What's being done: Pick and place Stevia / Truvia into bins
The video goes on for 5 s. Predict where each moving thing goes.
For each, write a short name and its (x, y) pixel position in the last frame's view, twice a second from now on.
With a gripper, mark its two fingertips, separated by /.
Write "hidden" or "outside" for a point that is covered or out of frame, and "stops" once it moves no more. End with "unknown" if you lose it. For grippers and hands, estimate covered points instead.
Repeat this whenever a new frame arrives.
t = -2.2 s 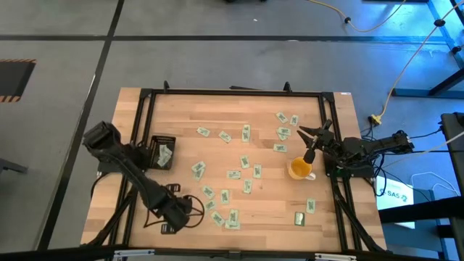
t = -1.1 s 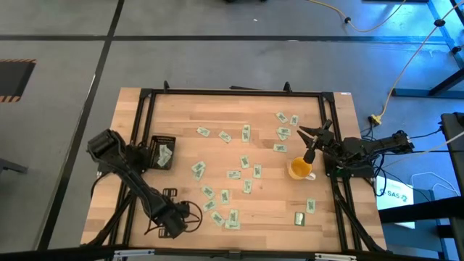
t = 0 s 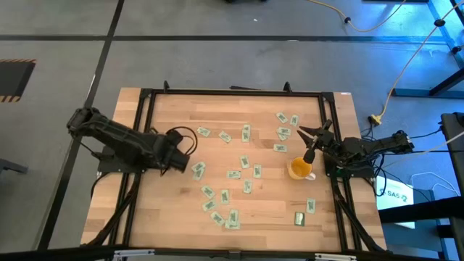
robot's left gripper: (168, 145)/(168, 146) (167, 143)/(167, 143) (163, 148)/(163, 148) (164, 147)/(166, 148) (169, 141)/(171, 143) (198, 142)/(200, 145) (208, 150)/(209, 152) (211, 152)/(211, 155) stops

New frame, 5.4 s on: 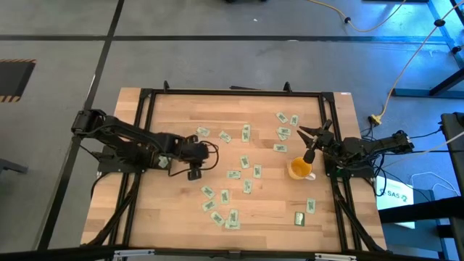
green sweetener packet: hidden hidden hidden (198, 167) (186, 164) (174, 161) (165, 158) (165, 157) (165, 157) hidden hidden
robot's left gripper: (203, 160)/(203, 163) (198, 164)/(198, 167) (198, 167)/(198, 168) (200, 166)/(200, 166) (185, 153)/(185, 153) (165, 149)/(165, 149) (162, 147)/(162, 148) (164, 145)/(165, 146) (171, 144)/(172, 146) (201, 158)/(201, 162) (202, 169)/(202, 172)

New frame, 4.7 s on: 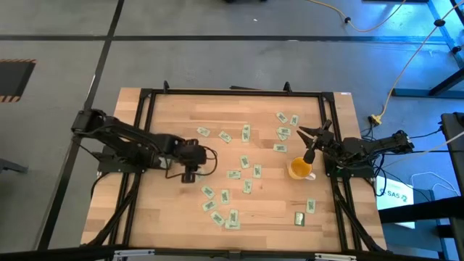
green sweetener packet: (199, 174) (199, 174) (199, 174) (199, 172) hidden (167, 155) (167, 156) (166, 154) (165, 155) hidden (166, 152)
robot's left gripper: (200, 165)/(200, 168) (202, 170)/(202, 173) (201, 172)/(201, 172) (197, 161)/(197, 161) (175, 144)/(175, 145) (164, 145)/(164, 145) (161, 145)/(162, 146) (176, 140)/(178, 142) (208, 162)/(207, 165) (209, 182)/(208, 185) (206, 187)/(205, 190)

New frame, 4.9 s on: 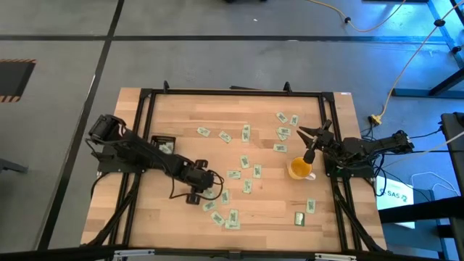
green sweetener packet: (208, 192) (210, 194) (207, 184) hidden hidden hidden hidden hidden (165, 149) stops
robot's left gripper: (207, 186)/(206, 189) (206, 187)/(206, 190) (205, 182)/(205, 182) (186, 151)/(186, 151) (163, 148)/(163, 148) (162, 149)/(163, 149) (162, 147)/(164, 147) (195, 144)/(196, 145) (218, 177)/(217, 181) (214, 187)/(213, 190) (207, 201)/(207, 205)

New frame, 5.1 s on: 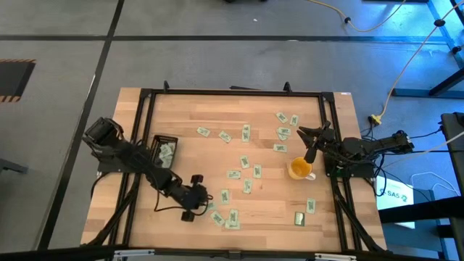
green sweetener packet: (210, 206) (211, 207) (212, 208) (213, 208) hidden hidden hidden hidden hidden hidden (167, 150)
robot's left gripper: (207, 202)/(206, 205) (208, 203)/(207, 206) (210, 207)/(209, 209) (211, 200)/(211, 200) (184, 157)/(184, 157) (168, 150)/(168, 150) (165, 152)/(165, 152) (164, 152)/(164, 152) (163, 151)/(164, 151) (175, 142)/(177, 143) (202, 127)/(204, 130)

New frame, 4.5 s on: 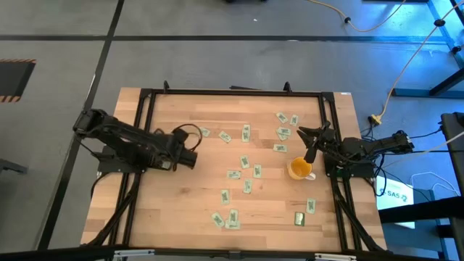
green sweetener packet: (204, 132) hidden hidden hidden hidden hidden hidden hidden (164, 158) (164, 158) hidden
robot's left gripper: (175, 142)/(177, 143) (202, 127)/(204, 130) (208, 121)/(210, 124) (206, 128)/(207, 130) (206, 134)/(207, 135) (207, 135)/(207, 135) (197, 141)/(197, 141) (179, 145)/(179, 145) (168, 150)/(168, 150) (168, 143)/(170, 145) (209, 150)/(210, 153)

